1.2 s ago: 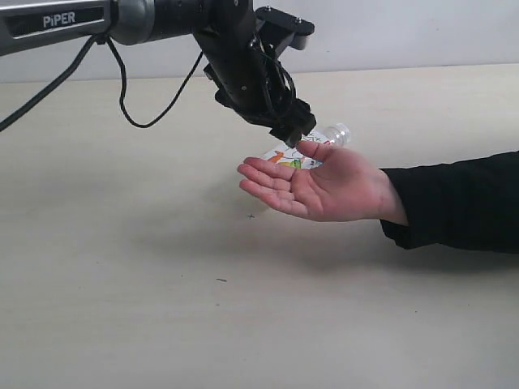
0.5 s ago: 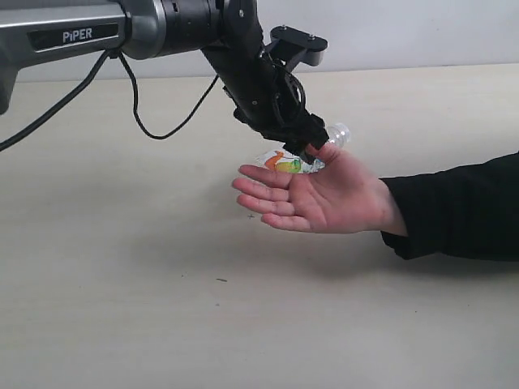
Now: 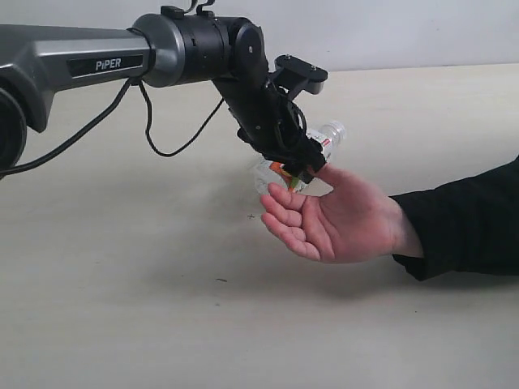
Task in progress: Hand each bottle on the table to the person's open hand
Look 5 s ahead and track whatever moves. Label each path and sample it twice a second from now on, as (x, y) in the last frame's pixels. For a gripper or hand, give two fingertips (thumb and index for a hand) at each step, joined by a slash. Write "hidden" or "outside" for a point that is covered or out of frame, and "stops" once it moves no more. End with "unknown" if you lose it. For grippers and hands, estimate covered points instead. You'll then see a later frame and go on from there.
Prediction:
clear plastic bottle with fruit label: (298, 159) (297, 141) (291, 100) (287, 132) (306, 167) (309, 164) (313, 161) (319, 159) (326, 157) hidden hidden
person's hand: (309, 168)/(269, 186) (305, 164)/(263, 185) (303, 155)/(252, 184) (307, 149)/(252, 170) (315, 146)/(255, 160) (316, 146)/(256, 160) (318, 144)/(259, 158) (324, 138)/(272, 152) (330, 132)/(286, 145) outside outside
robot's left gripper: (279, 146)/(314, 170) (282, 142)/(311, 161) (272, 84)/(309, 102) (269, 97)/(318, 116) (283, 149)/(339, 160) (285, 146)/(342, 157) (289, 144)/(347, 154) (279, 150)/(354, 168) (272, 99)/(367, 119) (267, 114)/(274, 117) (165, 191)/(166, 191)

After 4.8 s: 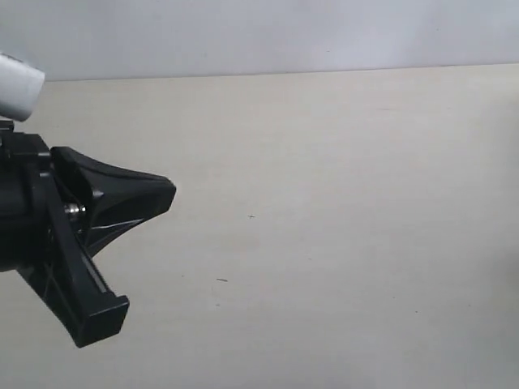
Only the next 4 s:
robot's left gripper: (175, 180)/(176, 181) (165, 191)/(166, 191) (63, 105)/(64, 105) outside outside outside stops

